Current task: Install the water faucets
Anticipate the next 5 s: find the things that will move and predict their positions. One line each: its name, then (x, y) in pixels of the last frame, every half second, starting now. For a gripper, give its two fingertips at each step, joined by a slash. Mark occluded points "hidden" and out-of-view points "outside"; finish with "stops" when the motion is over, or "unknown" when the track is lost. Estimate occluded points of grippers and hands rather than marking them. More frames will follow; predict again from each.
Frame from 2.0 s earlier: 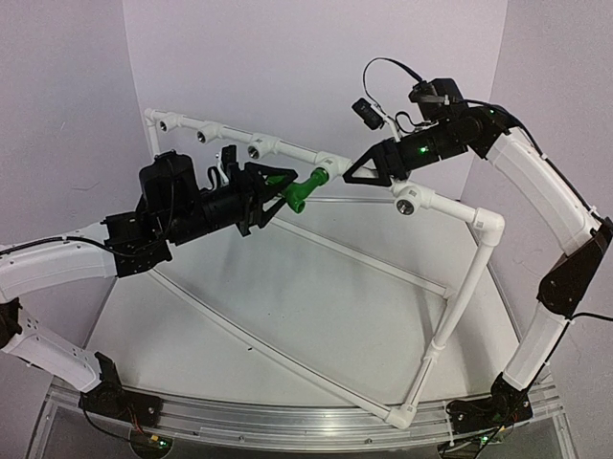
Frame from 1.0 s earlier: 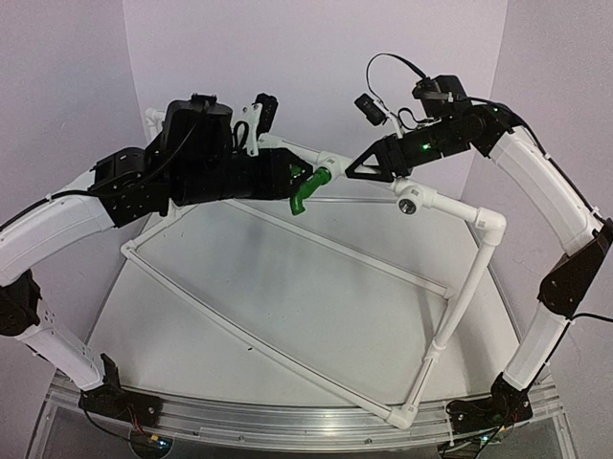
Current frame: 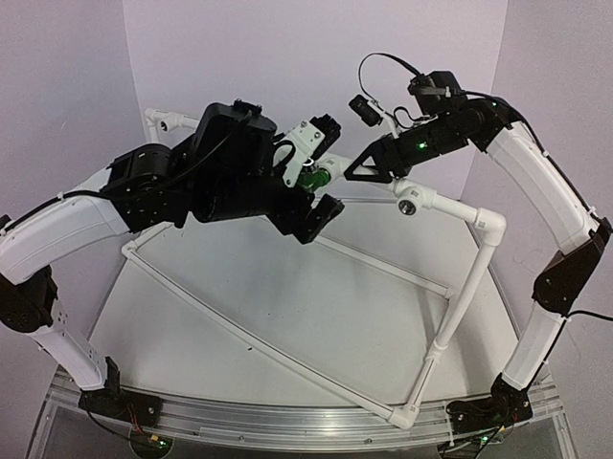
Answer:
green faucet: (307, 183) (307, 178) (307, 173) (336, 161) (369, 146) (391, 136) (397, 133) (397, 134) (397, 134) (396, 133) (391, 130)
white pipe frame: (320, 250) (318, 249) (317, 244) (317, 229) (319, 212) (323, 201) (325, 199) (325, 199) (325, 199) (323, 198) (315, 197)
robot's left gripper: (301, 172)/(341, 209) (276, 173)/(320, 206) (241, 172)/(288, 187) (229, 166)/(274, 168) (213, 161)/(256, 157) (196, 194)/(236, 188) (196, 238)/(223, 237) (182, 259)/(203, 258) (184, 258)/(200, 258) (183, 265)/(197, 266) (169, 279)/(182, 279)
robot's right gripper: (345, 177)/(354, 170) (342, 175)/(349, 169) (340, 169)/(347, 164) (359, 159)/(369, 149) (383, 148)/(404, 130) (404, 138)/(428, 120) (409, 137)/(431, 119) (410, 137)/(432, 119) (411, 137)/(432, 119) (411, 136)/(432, 119) (400, 131)/(421, 113)

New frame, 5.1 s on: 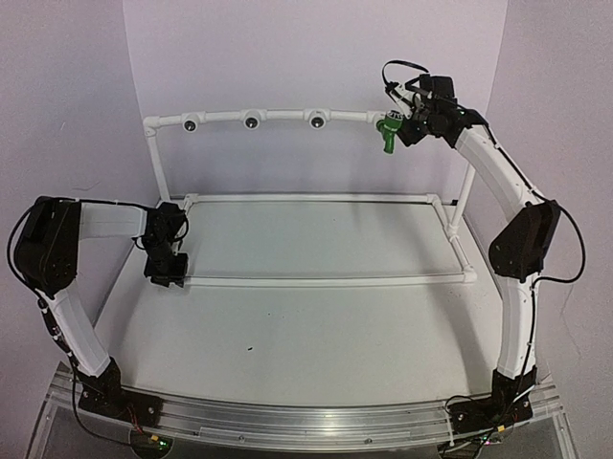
green faucet: (390, 129) (386, 128) (386, 128) (391, 132) (394, 133) (394, 133) (394, 134) (395, 136) stops
robot's left gripper: (169, 285)/(183, 285) (186, 277)/(205, 278) (193, 272)/(213, 273) (208, 284)/(225, 285) (231, 291)/(249, 292) (225, 291)/(252, 292) (223, 291)/(254, 291) stops
robot's right gripper: (396, 130)/(418, 111) (400, 134)/(429, 115) (424, 129)/(458, 118) (416, 128)/(446, 132) (409, 129)/(435, 142) (384, 135)/(412, 147) (376, 134)/(395, 147) (383, 140)/(390, 149) (376, 141)/(380, 154) (385, 139)/(393, 171) (419, 129)/(438, 144)

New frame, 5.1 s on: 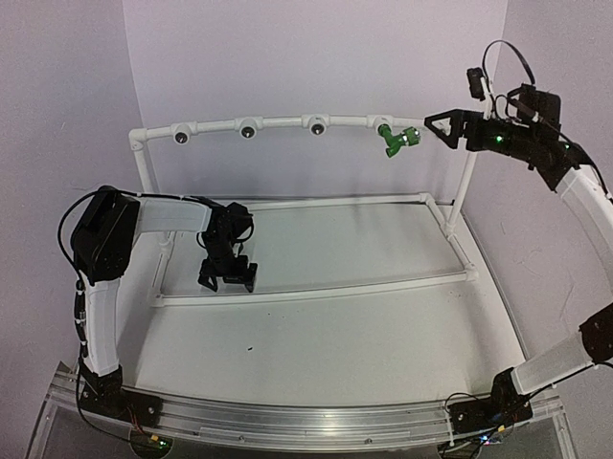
robot's right gripper: (426, 121)/(449, 120) (400, 153)/(418, 112) (397, 159)/(408, 116) (385, 161)/(396, 128) (379, 153)/(391, 133) (375, 146)/(389, 135) (376, 140)/(386, 135) (380, 135)/(388, 133) (378, 130)/(390, 132) (378, 155)/(403, 134) (396, 169)/(413, 130)

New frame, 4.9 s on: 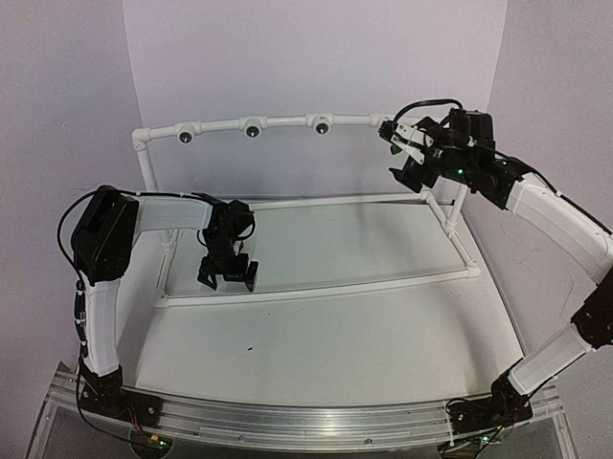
robot's right gripper: (392, 168)/(410, 131) (393, 161)/(404, 131) (391, 147)/(397, 135) (387, 145)/(395, 139) (383, 141)/(392, 141) (387, 136)/(390, 142) (387, 134)/(387, 143) (385, 144)/(388, 176) (407, 152)/(428, 159) (402, 163)/(427, 126) (393, 160)/(406, 119)

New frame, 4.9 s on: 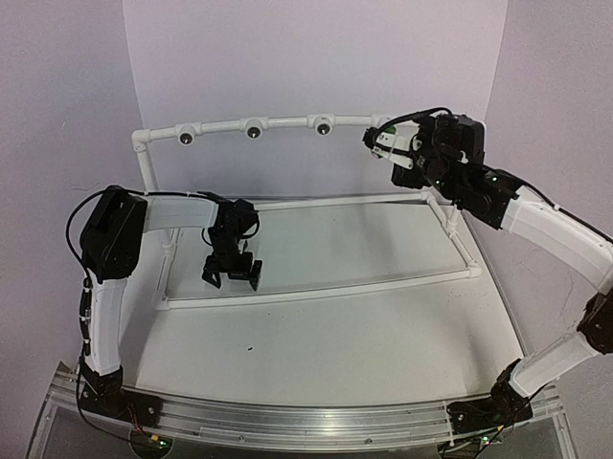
robot's right gripper: (397, 160)/(413, 119) (383, 158)/(394, 122) (379, 156)/(389, 135) (379, 151)/(391, 133) (383, 142)/(396, 133) (389, 138)/(402, 138) (386, 139)/(409, 144) (390, 140)/(401, 146) (387, 139)/(399, 154) (388, 137)/(412, 145) (383, 117)/(408, 126)

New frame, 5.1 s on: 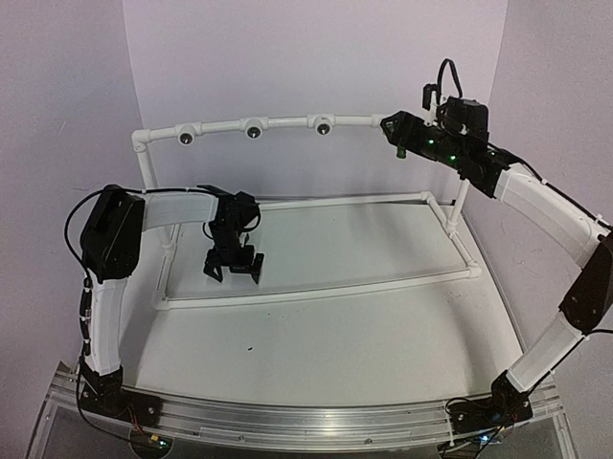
robot's right gripper: (382, 123)/(406, 133) (388, 130)/(399, 140) (388, 138)/(391, 148) (388, 132)/(390, 165) (411, 147)/(420, 169) (422, 142)/(449, 118) (411, 165)/(417, 121) (401, 156)/(400, 123) (394, 155)/(397, 134) (388, 150)/(398, 139) (383, 147)/(393, 144)

